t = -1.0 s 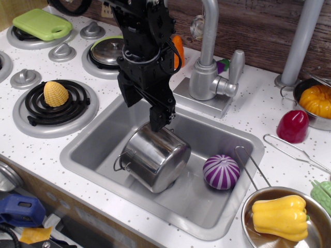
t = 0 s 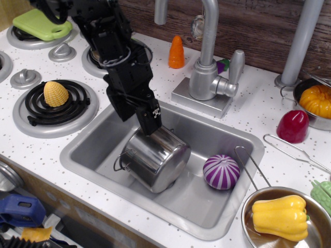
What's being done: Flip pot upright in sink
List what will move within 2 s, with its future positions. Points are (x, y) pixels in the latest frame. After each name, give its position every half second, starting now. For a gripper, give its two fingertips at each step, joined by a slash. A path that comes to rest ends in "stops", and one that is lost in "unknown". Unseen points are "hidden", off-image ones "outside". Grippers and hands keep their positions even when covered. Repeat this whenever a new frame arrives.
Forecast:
stainless steel pot: (155, 158) (155, 158) (154, 161) (148, 161) (137, 157)
black robot gripper: (125, 120)/(148, 134) (132, 135)/(155, 140) (139, 152)/(163, 154) (145, 155)/(163, 162) (146, 154)/(157, 162)

